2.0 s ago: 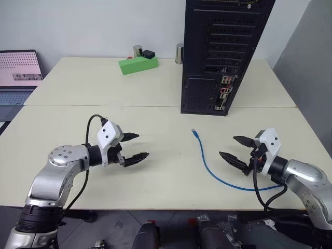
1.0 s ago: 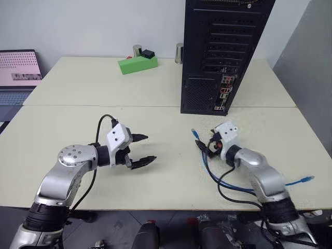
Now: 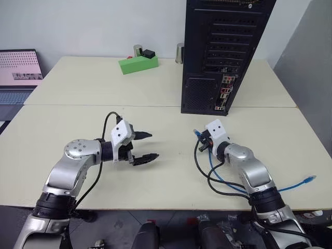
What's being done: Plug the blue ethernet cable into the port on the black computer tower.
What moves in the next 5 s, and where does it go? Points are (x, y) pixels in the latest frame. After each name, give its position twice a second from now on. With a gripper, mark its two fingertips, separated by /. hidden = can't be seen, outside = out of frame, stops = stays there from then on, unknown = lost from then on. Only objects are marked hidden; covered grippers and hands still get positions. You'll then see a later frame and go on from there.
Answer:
blue ethernet cable: (239, 189) (238, 194) (237, 197) (237, 197) (238, 197) (239, 198) (240, 199) (240, 199) (241, 199) (241, 199) (242, 197)
left gripper: (153, 135)/(159, 155) (167, 140)/(169, 162) (177, 144)/(175, 165) (174, 154)/(174, 159) (175, 153)/(174, 159) (177, 153)/(176, 159) (179, 153)/(176, 159) (180, 152)/(177, 158) (181, 150)/(178, 157) (182, 149)/(178, 156) (176, 133)/(181, 152)
right gripper: (200, 134)/(197, 137) (187, 146)/(185, 150) (179, 153)/(177, 158) (178, 153)/(177, 158) (184, 152)/(183, 163) (189, 149)/(184, 163) (186, 150)/(177, 163) (185, 151)/(178, 160) (183, 152)/(179, 158) (183, 153)/(179, 156) (193, 142)/(190, 144)

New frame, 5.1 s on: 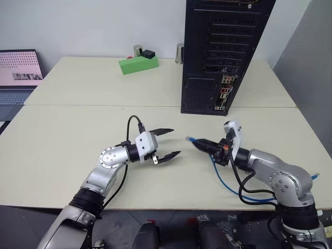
blue ethernet cable: (243, 196) (248, 170) (250, 168) (249, 166) (248, 166) (248, 166) (248, 166) (248, 165) (245, 162) (241, 159) (242, 160)
left gripper: (174, 130)/(181, 151) (182, 103)/(196, 117) (187, 96)/(202, 110) stops
right gripper: (195, 140)/(192, 142) (223, 98)/(219, 100) (225, 93)/(221, 95) (224, 92)/(220, 94) (223, 93)/(219, 94) (223, 93)/(219, 95) (223, 93)/(219, 95) (224, 92)/(220, 93) (222, 91)/(218, 92) (220, 89)/(216, 91) (226, 94)/(216, 97)

